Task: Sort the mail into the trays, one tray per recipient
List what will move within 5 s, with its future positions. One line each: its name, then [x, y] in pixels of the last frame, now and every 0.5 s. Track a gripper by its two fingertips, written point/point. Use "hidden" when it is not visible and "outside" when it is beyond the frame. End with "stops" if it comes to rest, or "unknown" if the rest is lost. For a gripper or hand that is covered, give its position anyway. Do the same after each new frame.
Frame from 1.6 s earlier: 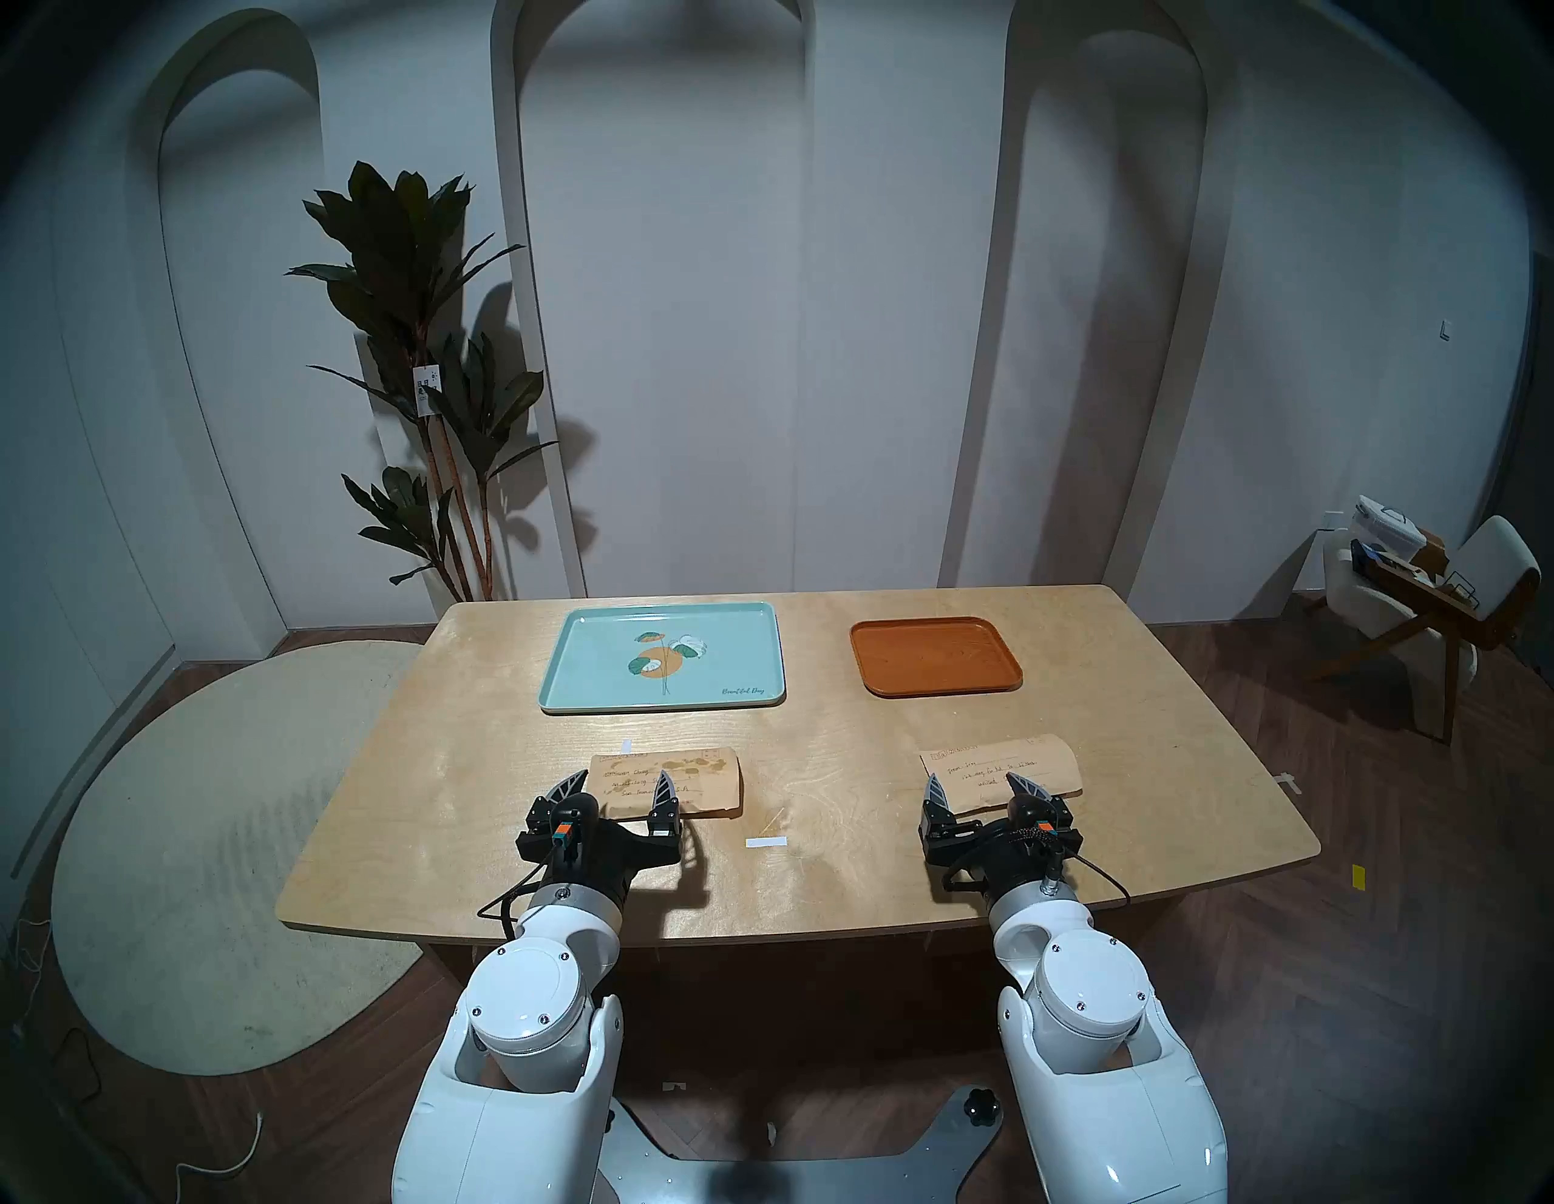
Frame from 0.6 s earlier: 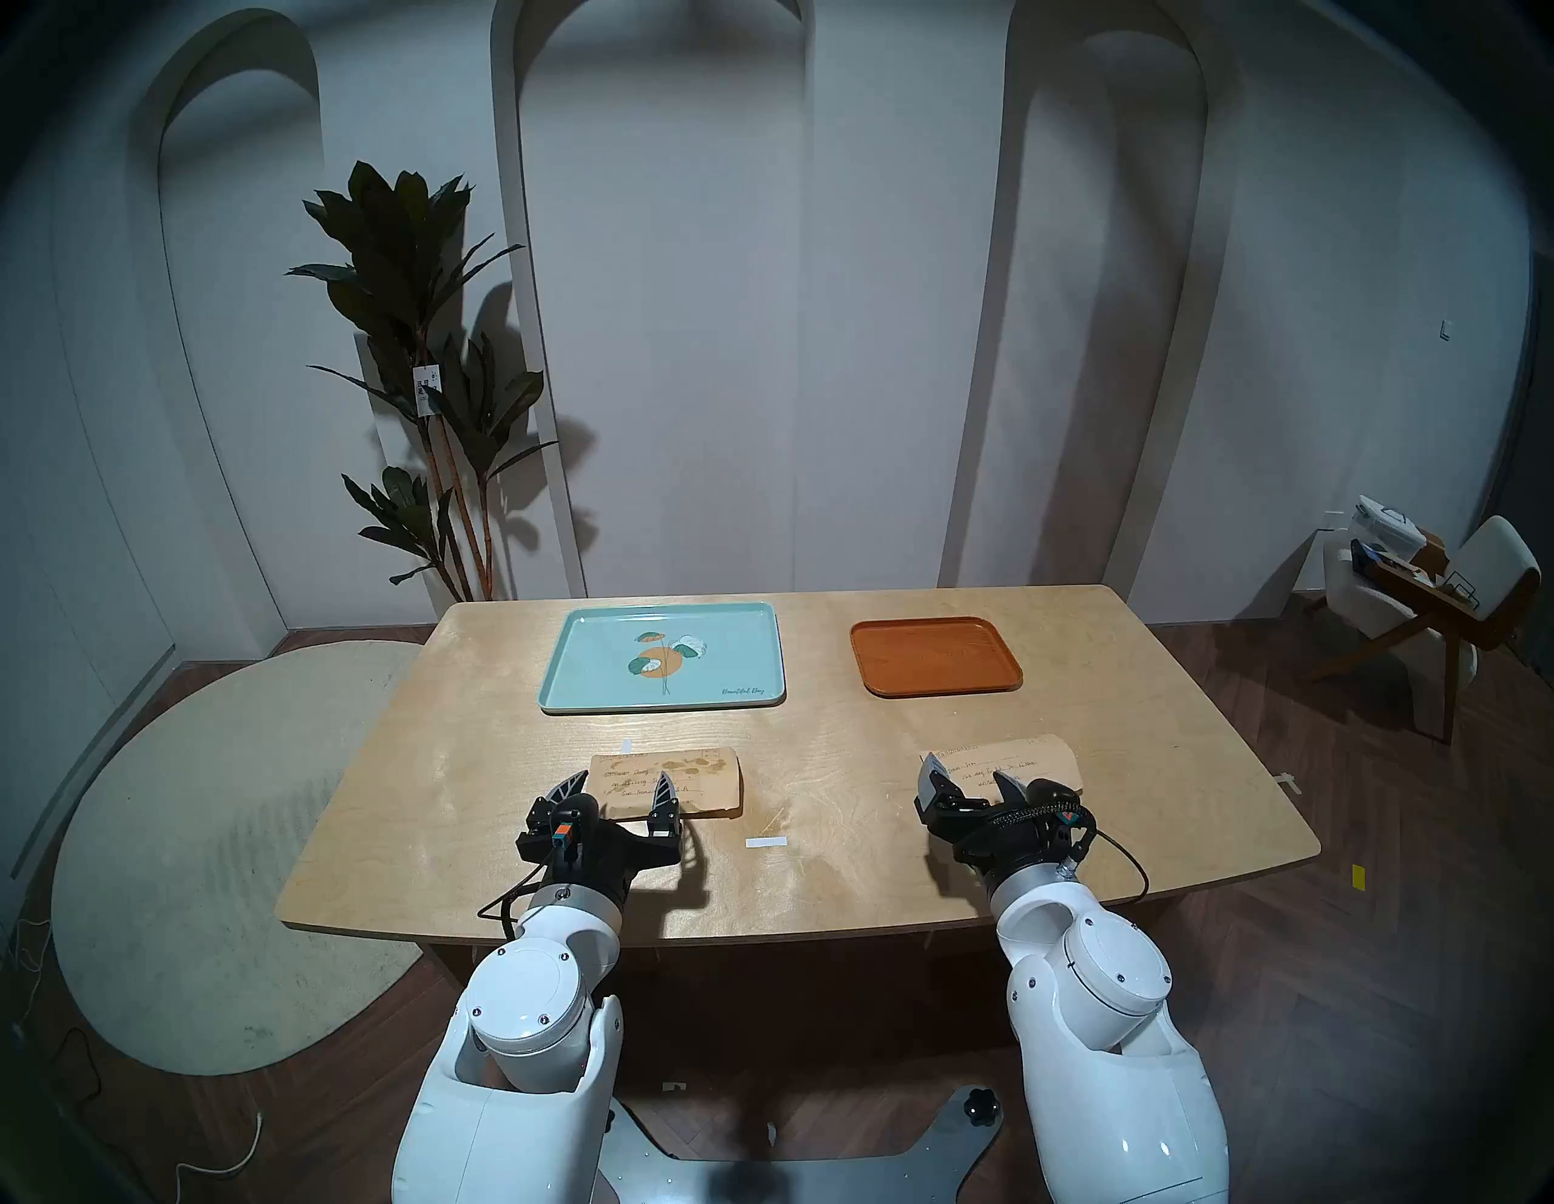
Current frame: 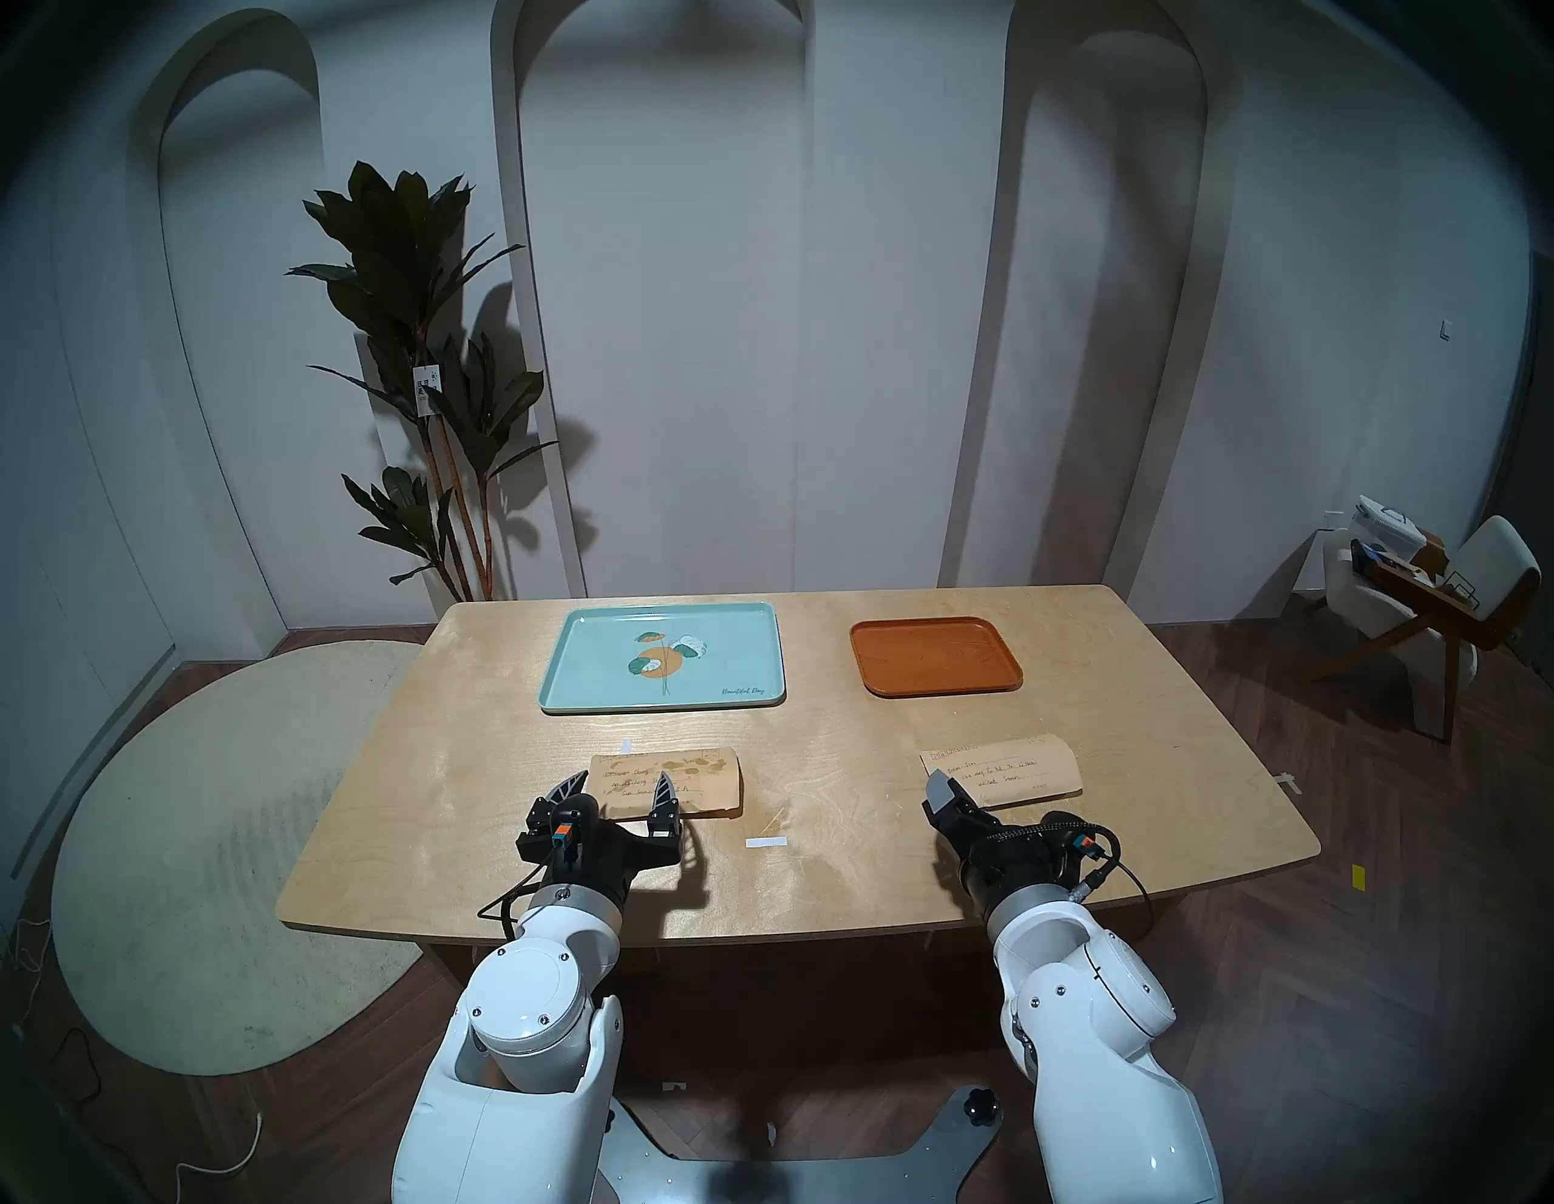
robot's right gripper: [974, 810]/[929, 771] [979, 826]/[948, 777] [964, 804]/[941, 755] [955, 789]/[940, 745] [946, 771]/[944, 769] [941, 811]/[917, 763] [983, 841]/[959, 790] [1055, 871]/[1034, 814] [1082, 852]/[1060, 794] [1083, 840]/[1064, 781] [1046, 811]/[1024, 754]

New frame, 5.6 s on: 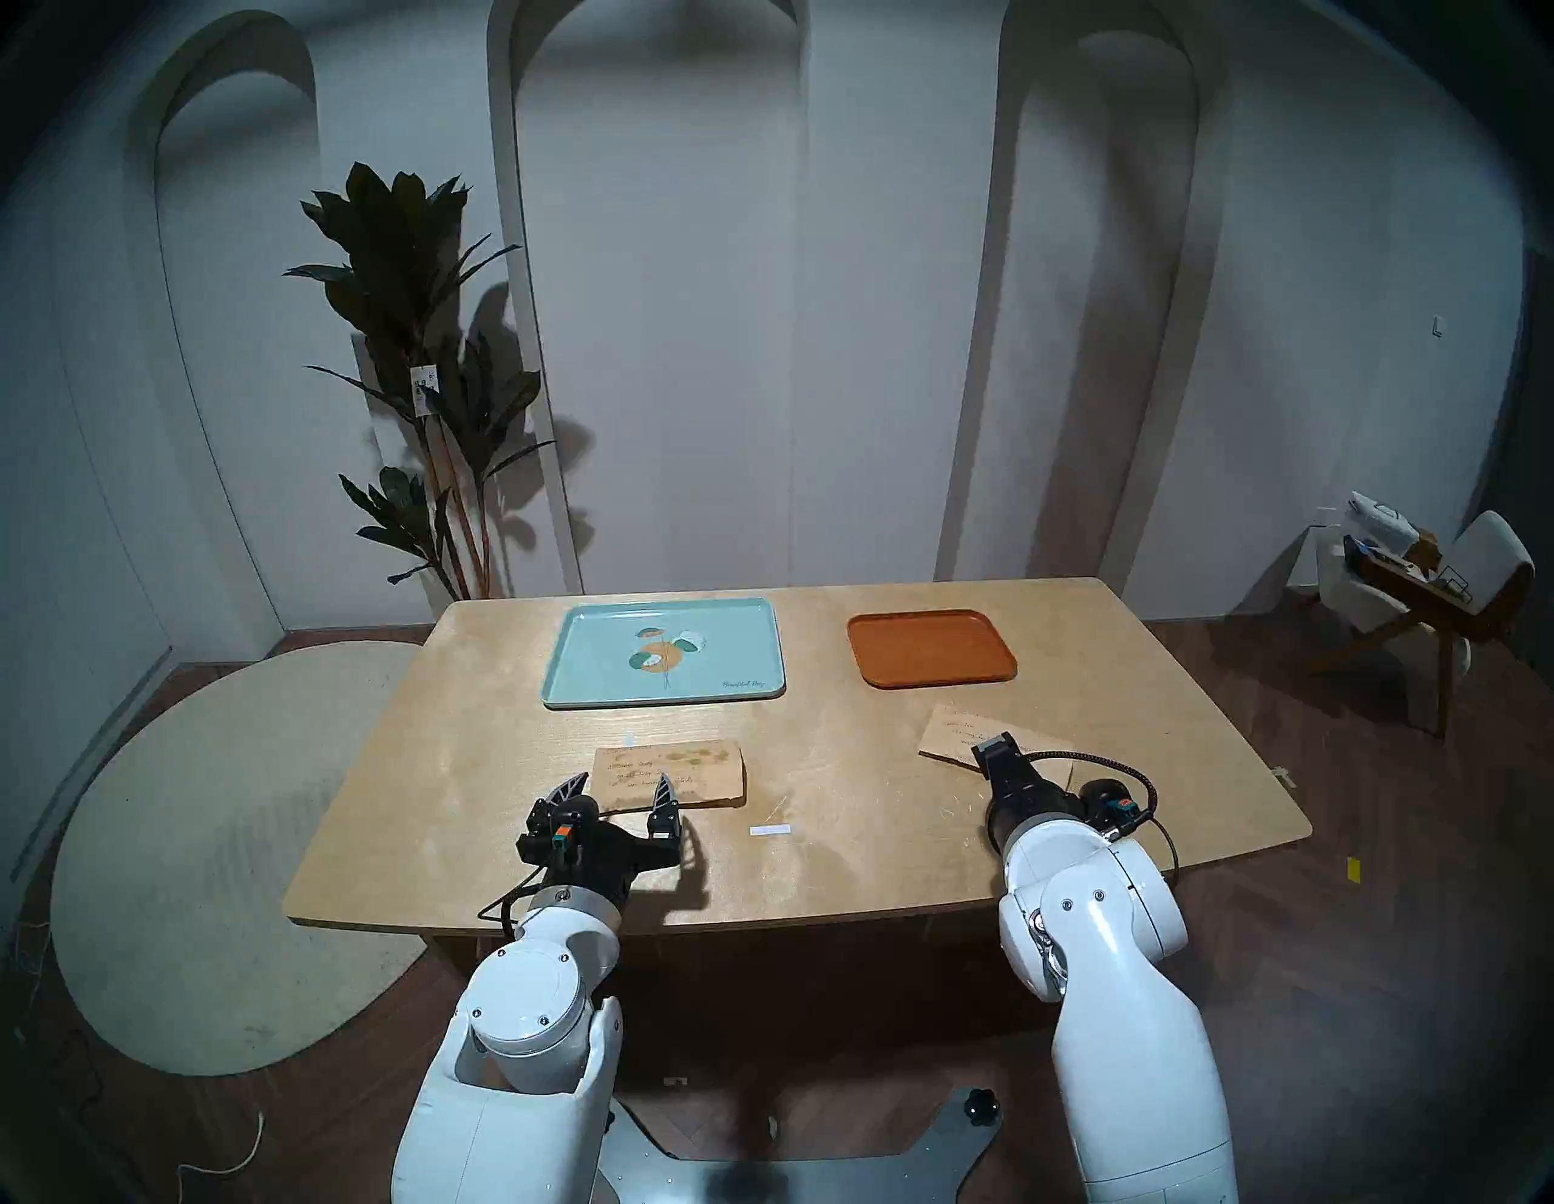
brown envelope with faint writing: [995, 748] [995, 748] [995, 748] [995, 747] [988, 741] [960, 717] [933, 694] [944, 670] [964, 646] [945, 641] [925, 636]
robot's right gripper: [1015, 808]/[985, 744] [1053, 811]/[1024, 749] [1051, 814]/[1024, 753] [1054, 795]/[1028, 736] [1049, 793]/[1025, 736] [1011, 746]/[1010, 744] [972, 677]/[971, 676] [978, 618]/[976, 617] [1000, 607]/[998, 606] [995, 602]/[994, 601] [957, 596]/[956, 595]

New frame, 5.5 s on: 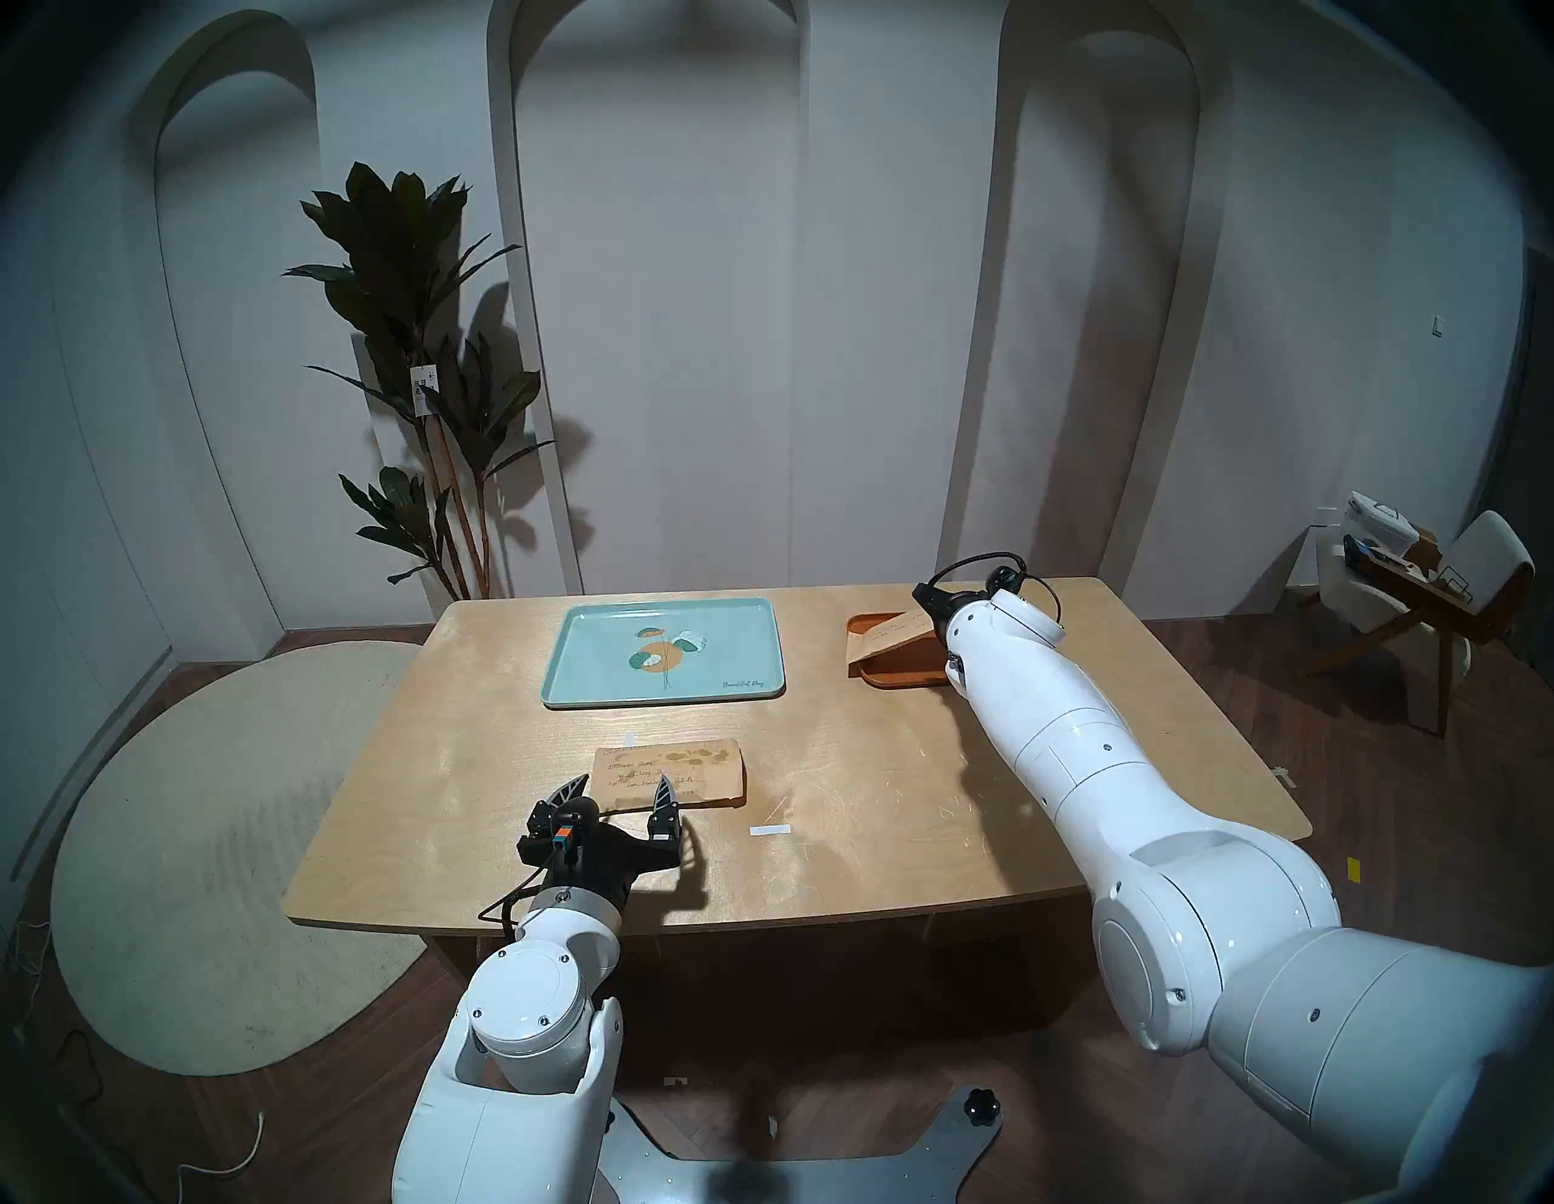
brown envelope with faint writing: [906, 631] [928, 636] [940, 633] [930, 634] [923, 640] stops
robot's right gripper: [939, 610]/[938, 609] [978, 624]/[977, 623] [989, 616]/[987, 616] [961, 617]/[960, 616] [949, 610]/[948, 609] [979, 615]/[932, 589] [958, 566]/[913, 538] [979, 518]/[932, 492] [1029, 539]/[980, 516] [1001, 591]/[951, 575] [989, 644]/[938, 635]

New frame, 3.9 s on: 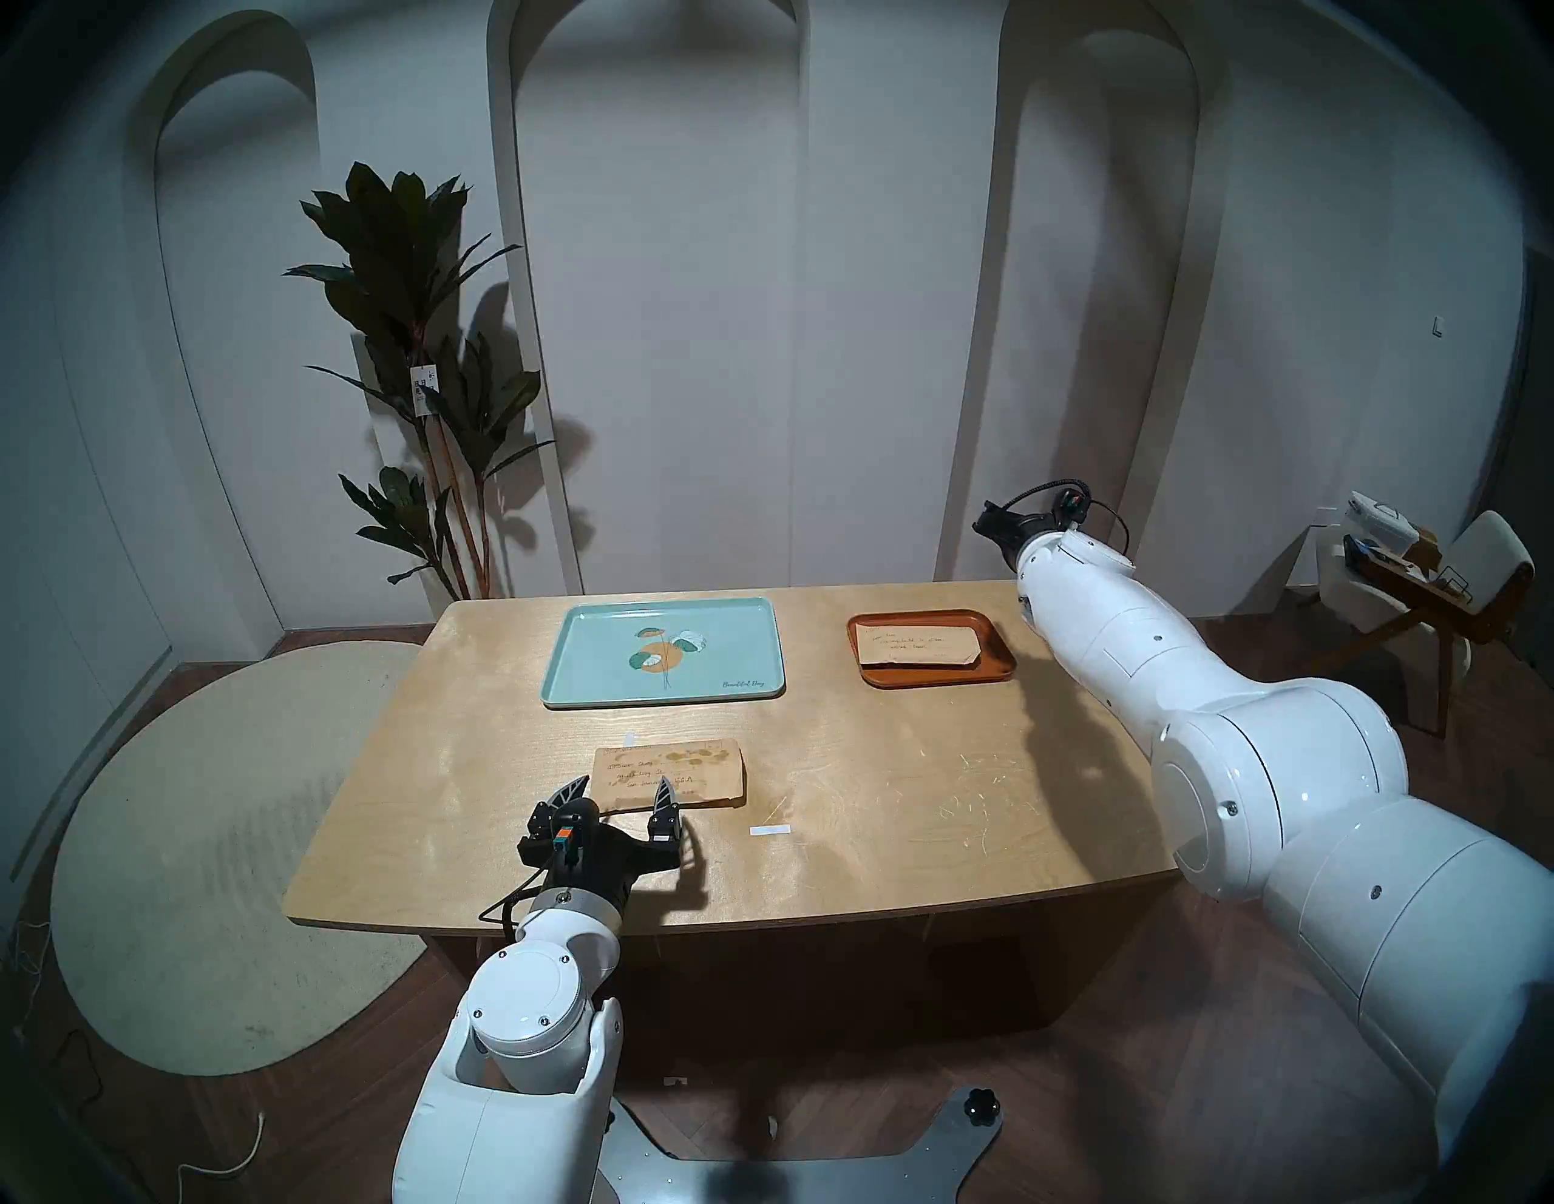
robot's right gripper: [1027, 535]/[979, 511] [1008, 578]/[958, 562] [988, 641]/[937, 631] [1002, 597]/[949, 591] [1008, 527]/[953, 525] [1014, 474]/[956, 476] [1038, 450]/[976, 455] [1079, 427]/[1012, 432] [1077, 470]/[1009, 478] [1097, 522]/[1027, 528] [1127, 551]/[1053, 551]

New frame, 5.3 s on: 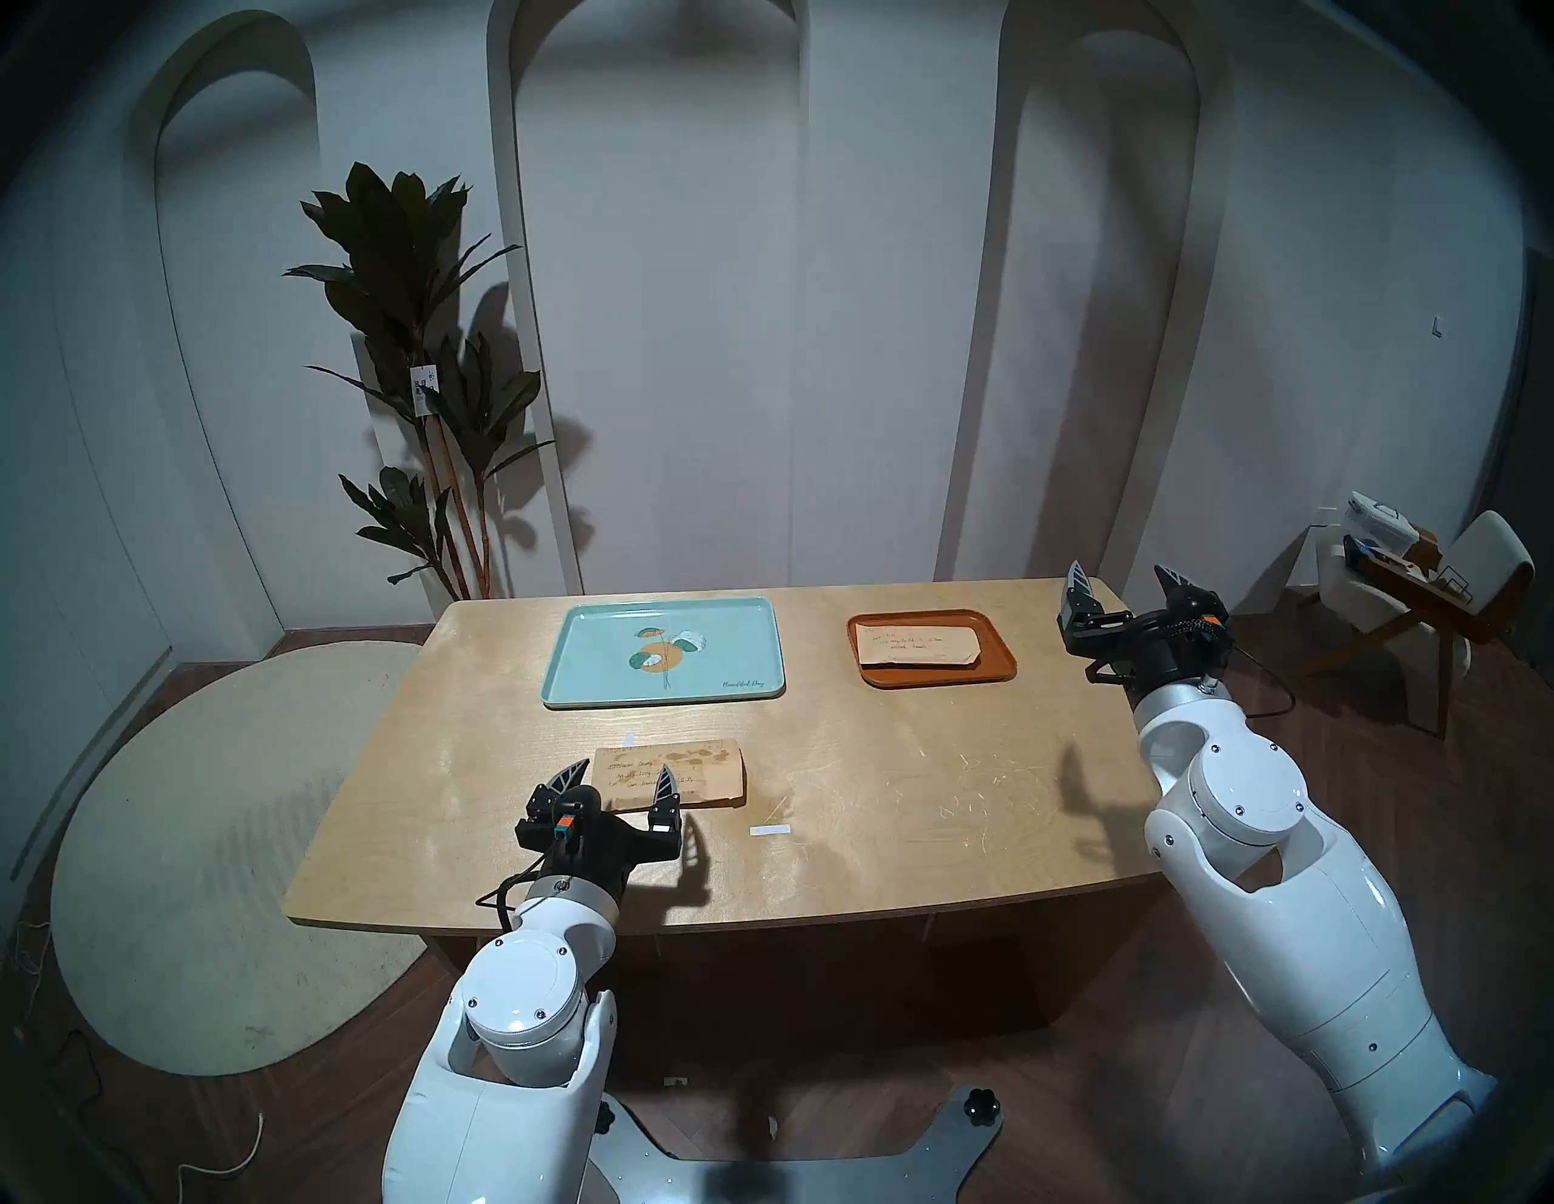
robot's left gripper: [582, 764]/[657, 769] [589, 717]/[659, 753] [573, 705]/[641, 748] [567, 700]/[632, 749] [506, 720]/[560, 784] [489, 751]/[513, 830] [536, 737]/[562, 812] [551, 736]/[583, 807] [589, 763]/[619, 831] [629, 776]/[646, 846] [624, 771]/[629, 840]
robot's right gripper: [1142, 563]/[1065, 562] [1163, 584]/[1081, 580] [1172, 602]/[1089, 598] stops

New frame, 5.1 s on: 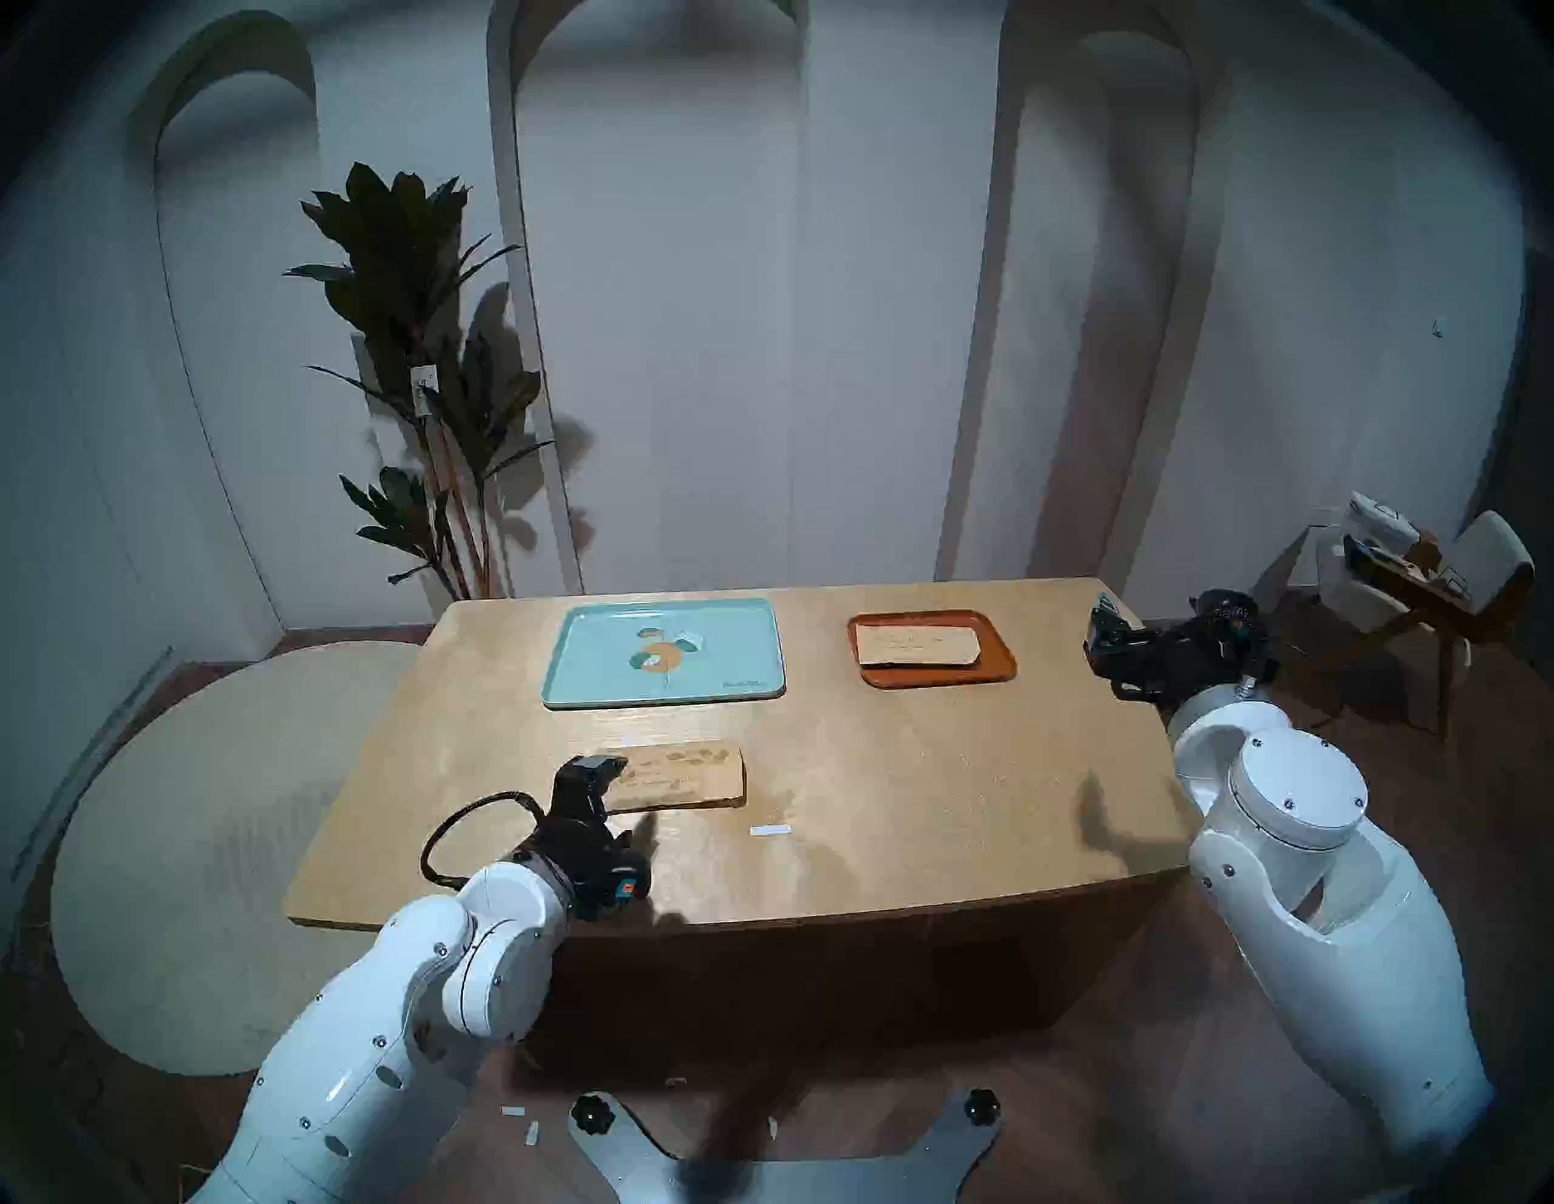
robot's left gripper: [618, 766]/[623, 834] [607, 753]/[614, 818] [609, 752]/[615, 816] [603, 781]/[603, 784] [587, 733]/[596, 799] [580, 730]/[589, 802] [602, 743]/[616, 814] [613, 756]/[627, 822] [620, 746]/[633, 807] [634, 739]/[641, 800] [635, 746]/[643, 807]

